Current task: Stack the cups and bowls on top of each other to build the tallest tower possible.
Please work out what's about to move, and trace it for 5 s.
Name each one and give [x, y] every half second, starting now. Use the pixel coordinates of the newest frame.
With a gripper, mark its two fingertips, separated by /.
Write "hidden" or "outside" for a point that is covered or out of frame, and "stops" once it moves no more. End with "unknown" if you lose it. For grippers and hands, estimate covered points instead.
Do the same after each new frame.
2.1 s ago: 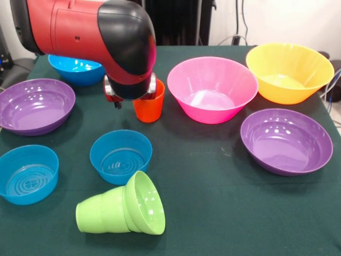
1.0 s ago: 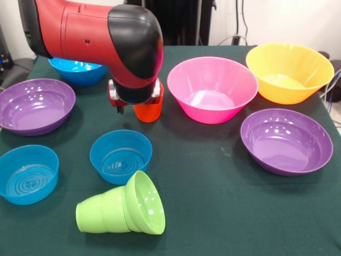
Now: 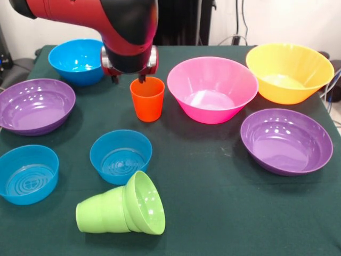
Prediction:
translucent blue bowl: [121, 157] [121, 157] [121, 157] [121, 157] [121, 157] [123, 153] [127, 147] [122, 148] [113, 145] [116, 134] [121, 112]
gripper: [140, 82]/[121, 82] [150, 89]/[130, 90] [150, 110]/[128, 111] [145, 114]/[122, 115] [149, 139]/[127, 140] [162, 144]/[143, 146] [164, 144]/[145, 146] [158, 143]/[146, 144] [140, 141]/[140, 141] [148, 129]/[148, 129] [152, 105]/[152, 105]

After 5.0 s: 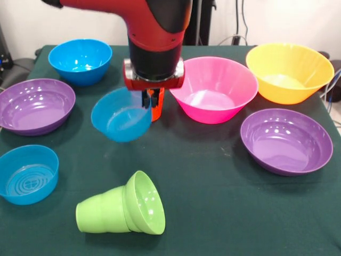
translucent blue bowl: [122, 115] [107, 88] [96, 71] [104, 45] [122, 30] [123, 45] [125, 57] [124, 72] [129, 80] [131, 77] [129, 76]
gripper: [151, 104]/[151, 104] [140, 79]/[140, 79] [130, 61]/[130, 61] [139, 37]/[139, 37] [154, 26]/[154, 26] [153, 46]/[153, 46] [153, 56]/[153, 56] [152, 72]/[152, 72] [157, 79]/[157, 79] [160, 75]/[160, 75] [155, 73]/[155, 73]

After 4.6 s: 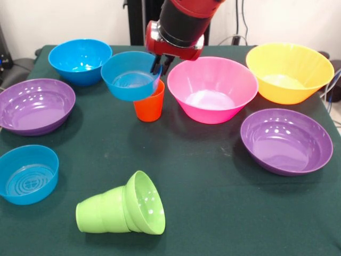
translucent blue bowl: [131, 76] [128, 76] [129, 77] [132, 78] [141, 76] [145, 75] [144, 75] [142, 74] [142, 74] [142, 75] [144, 76]
gripper: [159, 74]/[159, 74] [155, 73]/[155, 73] [157, 79]/[157, 79] [160, 78]/[160, 78] [167, 77]/[167, 77] [173, 75]/[173, 75] [171, 76]/[171, 76] [168, 78]/[168, 78] [168, 79]/[168, 79] [169, 79]/[169, 79] [171, 79]/[171, 79]

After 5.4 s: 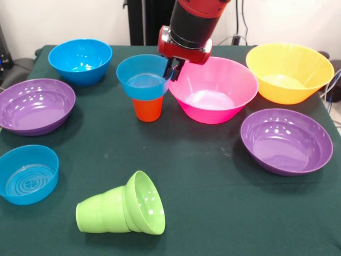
gripper: [172, 79]/[172, 79] [174, 79]/[170, 78] [181, 80]/[163, 76] [181, 80]/[163, 75] [181, 75]/[163, 70] [183, 54]/[164, 49] [186, 47]/[165, 41] [171, 52]/[146, 46] [125, 63]/[99, 56] [105, 96]/[78, 90] [129, 130]/[101, 129]

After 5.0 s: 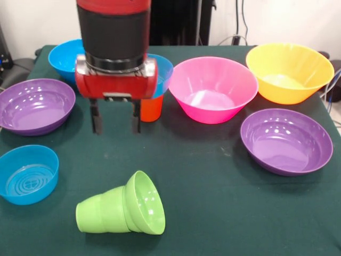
green cup: [103, 212] [103, 212] [103, 212] [110, 211] [116, 212] [125, 207] [128, 201] stops
small green bowl: [144, 204] [144, 204] [144, 204] [152, 204] [158, 202] [165, 197] [169, 194] stops
gripper: [132, 132]/[105, 132] [145, 155]/[119, 160] [117, 185]/[91, 191] [100, 203]/[74, 209] [108, 205]/[83, 211] [116, 196]/[91, 202] [127, 176]/[105, 182] [116, 163]/[96, 168] [104, 147]/[83, 152] [105, 137]/[83, 141] [106, 135]/[82, 138]

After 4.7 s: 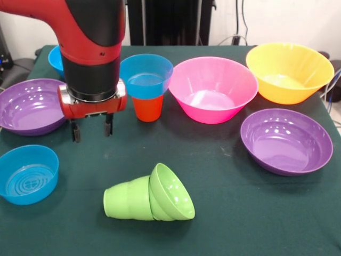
green cup: [128, 199] [128, 199] [128, 199] [128, 199] [128, 199] [128, 199] [128, 199] [122, 198] [116, 194] [109, 186] [103, 179]
small green bowl: [170, 195] [170, 195] [170, 195] [170, 195] [170, 195] [170, 195] [170, 195] [164, 186] [161, 183] stops
gripper: [106, 136]/[84, 140] [108, 136]/[84, 140] [126, 149]/[100, 154] [115, 179]/[85, 184] [126, 196]/[97, 204] [141, 204]/[115, 212] [156, 210]/[131, 218] [151, 208]/[128, 216] [141, 207]/[118, 215] [129, 195]/[106, 202] [122, 183]/[99, 189]

